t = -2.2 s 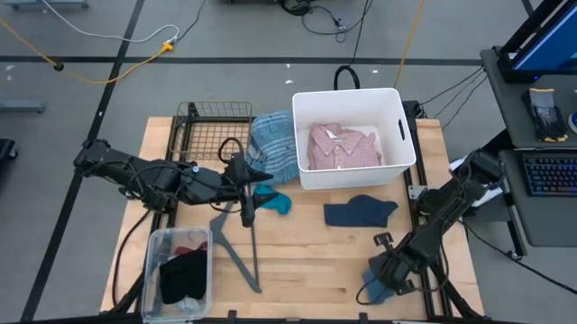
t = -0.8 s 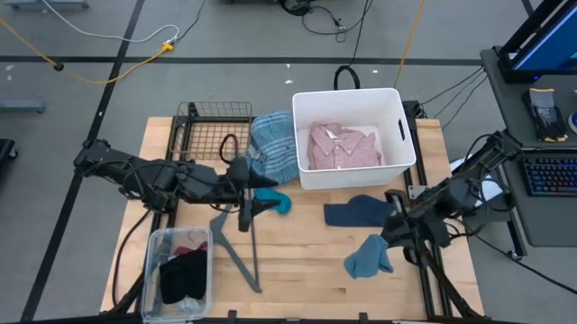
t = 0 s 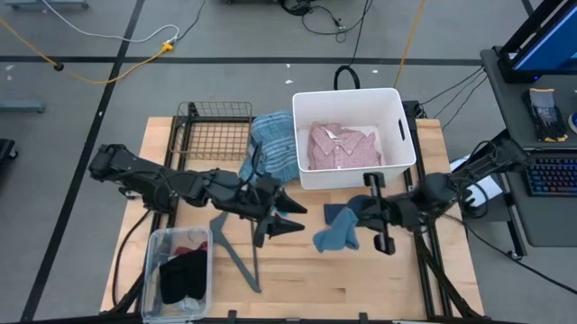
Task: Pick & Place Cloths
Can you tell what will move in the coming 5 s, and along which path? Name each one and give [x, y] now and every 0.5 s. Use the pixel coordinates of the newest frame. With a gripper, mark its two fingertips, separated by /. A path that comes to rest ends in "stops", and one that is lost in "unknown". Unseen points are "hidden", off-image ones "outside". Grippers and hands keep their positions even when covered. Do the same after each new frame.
light blue sock: [338, 232] [323, 228] [314, 222] [311, 216] [308, 213] [302, 210] [296, 207] [275, 180] [243, 136] [227, 110] [219, 101]
robot's left gripper: [307, 212]/[304, 228] [312, 215]/[309, 230] [312, 213]/[310, 228] [311, 204]/[312, 219] [316, 216]/[317, 227] [315, 223]/[315, 223] [305, 217]/[305, 217] [287, 185]/[287, 185] [252, 132]/[252, 132] [220, 94]/[221, 94] [210, 86]/[210, 86]
robot's right gripper: [347, 222]/[347, 222] [330, 220]/[330, 220] [318, 211]/[318, 211] [313, 205]/[313, 205] [308, 207]/[308, 207] [308, 207]/[308, 205] [325, 216]/[322, 208] [356, 209]/[355, 207] [367, 210]/[367, 210] [360, 197]/[360, 197] [369, 190]/[369, 190]

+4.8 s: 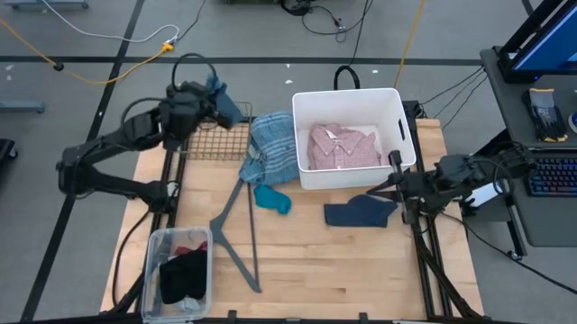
light blue sock: [224, 102] [213, 101] [224, 119] [223, 125] [222, 132] [221, 139] stops
robot's left gripper: [217, 89]/[218, 90] [212, 88]/[212, 88] [223, 101]/[224, 101] [220, 114]/[222, 115] [214, 117]/[222, 121] [224, 117]/[234, 122] [248, 135]/[248, 135] [260, 167]/[260, 167] [255, 179]/[255, 179] [236, 176]/[236, 176] [233, 176]/[234, 176]
robot's right gripper: [367, 193]/[367, 193] [369, 189]/[369, 189] [368, 189]/[368, 189] [368, 189]/[368, 189] [368, 189]/[368, 189] [368, 189]/[368, 189] [369, 190]/[369, 190] [374, 211]/[374, 211] [368, 232]/[368, 232] [378, 229]/[378, 229] [391, 218]/[390, 217]

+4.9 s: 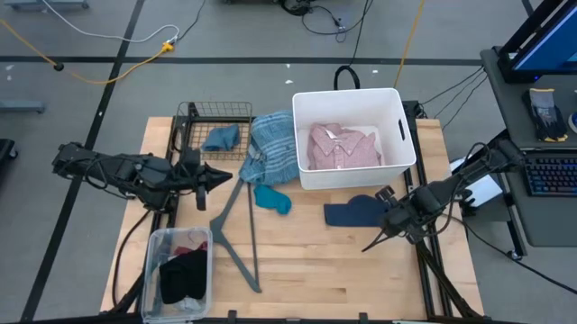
navy sock: [361, 212] [361, 212] [361, 212] [361, 212] [361, 212] [361, 213] [361, 213] [362, 213] [344, 229] [333, 242] [329, 238]
robot's left gripper: [234, 176]/[234, 176] [234, 176]/[234, 176] [234, 176]/[234, 176] [233, 175]/[234, 176] [233, 175]/[234, 176] [233, 175]/[234, 176] [233, 175]/[234, 176] [234, 174]/[234, 175] [234, 173]/[234, 174] [244, 181]/[244, 182] [264, 189]/[264, 191]
robot's right gripper: [391, 218]/[390, 217] [392, 219]/[390, 216] [390, 225]/[382, 215] [388, 217]/[379, 207] [390, 222]/[380, 212] [390, 223]/[379, 214] [389, 223]/[382, 219] [385, 221]/[384, 221] [368, 231]/[368, 230] [342, 249]/[342, 248] [331, 236]/[331, 236]

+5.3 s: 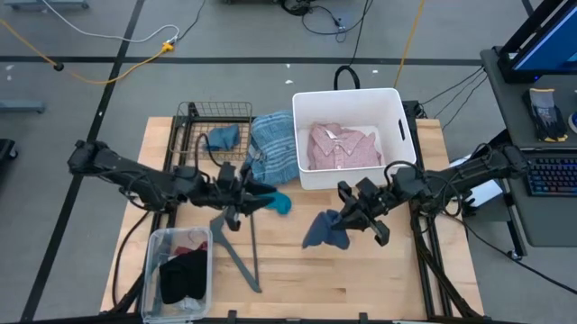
navy sock: [326, 230] [328, 230] [324, 226] [320, 223] [316, 222] [306, 217] [283, 193] [251, 152] [228, 122] [224, 113] [225, 117]
robot's left gripper: [276, 191]/[275, 199] [309, 200]/[307, 218] [319, 213]/[318, 230] [316, 217]/[315, 233] [311, 221]/[312, 228] [306, 220]/[306, 221] [288, 198]/[288, 198] [255, 145]/[255, 145] [224, 120]/[225, 120] [223, 107]/[224, 107] [226, 109]/[227, 109]
robot's right gripper: [330, 227]/[330, 226] [330, 226]/[330, 226] [328, 224]/[328, 224] [315, 220]/[315, 219] [310, 215]/[310, 215] [316, 223]/[312, 216] [327, 226]/[320, 214] [330, 225]/[324, 214] [340, 217]/[335, 206] [362, 210]/[356, 199] [363, 210]/[358, 200]

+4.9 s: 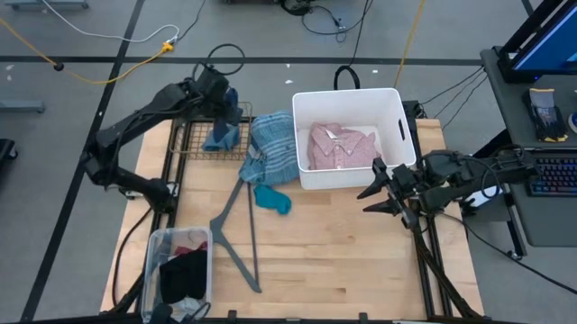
navy sock: [225, 115] [223, 126] [220, 134] [222, 137] [227, 140] stops
robot's left gripper: [226, 107]/[226, 108] [220, 117]/[221, 117] [217, 129]/[218, 129] [216, 129]/[218, 129] [212, 126]/[222, 131] [237, 131]/[241, 136] [257, 181]/[257, 182] [269, 204]/[269, 205] [279, 199]/[280, 207] [276, 196]/[278, 207] [274, 201]/[275, 211]

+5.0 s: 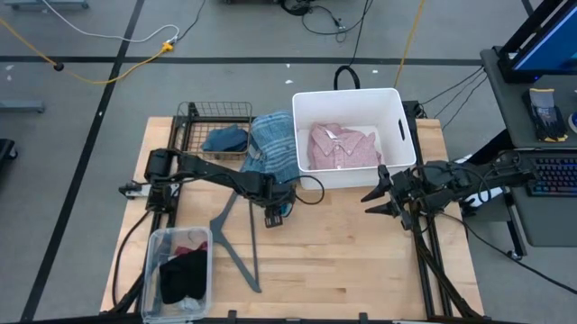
teal sock: [272, 201] [272, 210] [273, 207] [275, 202] [259, 212] [288, 170] [260, 125] [247, 126] [234, 128] [227, 130] [228, 133]
robot's left gripper: [274, 201]/[275, 211] [275, 212]/[275, 212] [284, 213]/[284, 213] [269, 205]/[269, 205] [249, 215]/[249, 215] [288, 173]/[288, 173] [262, 131]/[262, 131] [231, 108]/[231, 108] [229, 117]/[229, 117] [233, 126]/[234, 126] [233, 126]/[236, 126]

